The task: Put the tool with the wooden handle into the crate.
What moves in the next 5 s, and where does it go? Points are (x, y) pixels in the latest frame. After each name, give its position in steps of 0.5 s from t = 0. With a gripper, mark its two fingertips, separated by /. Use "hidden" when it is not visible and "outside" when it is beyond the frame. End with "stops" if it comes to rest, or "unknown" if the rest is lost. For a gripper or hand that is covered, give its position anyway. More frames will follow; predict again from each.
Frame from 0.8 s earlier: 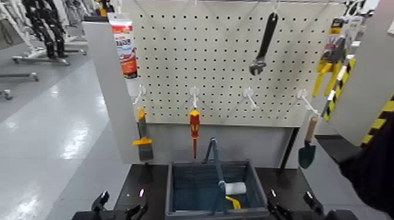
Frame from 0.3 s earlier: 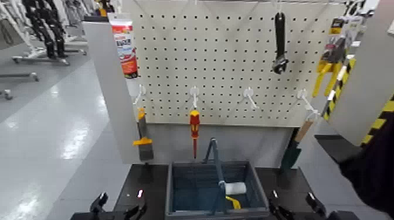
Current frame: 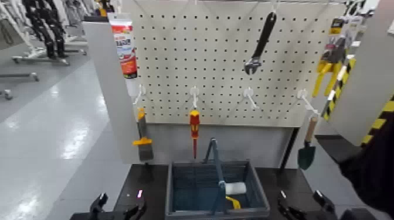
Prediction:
green trowel with wooden handle: (307, 144) (304, 145) (301, 146) (303, 146) (300, 146) (300, 146) (301, 146) (302, 146) (306, 145) (311, 144) (299, 141)
robot's left gripper: (106, 196)/(142, 194) (107, 197)/(143, 194) (109, 195)/(145, 193) (111, 194)/(146, 192) stops
robot's right gripper: (280, 197)/(315, 195) (303, 193)/(336, 186) (314, 179)/(344, 167) (317, 167)/(343, 154) (310, 155)/(334, 141) (299, 148)/(320, 135) (289, 138)/(298, 132) (291, 135)/(292, 134) (296, 134)/(297, 134) (301, 132)/(302, 131) (292, 127)/(294, 127)

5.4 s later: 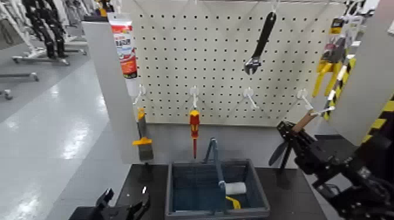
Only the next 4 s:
green trowel with wooden handle: (289, 139) (268, 155) (247, 172) (232, 181) (218, 189) (206, 196) stops
robot's right gripper: (281, 126)/(282, 126) (263, 145)/(264, 145) (244, 157)/(244, 157) (229, 160)/(234, 161) (231, 160)/(245, 162) (241, 158)/(262, 160) (256, 167)/(284, 168) (268, 184)/(299, 185) (271, 195)/(306, 194)

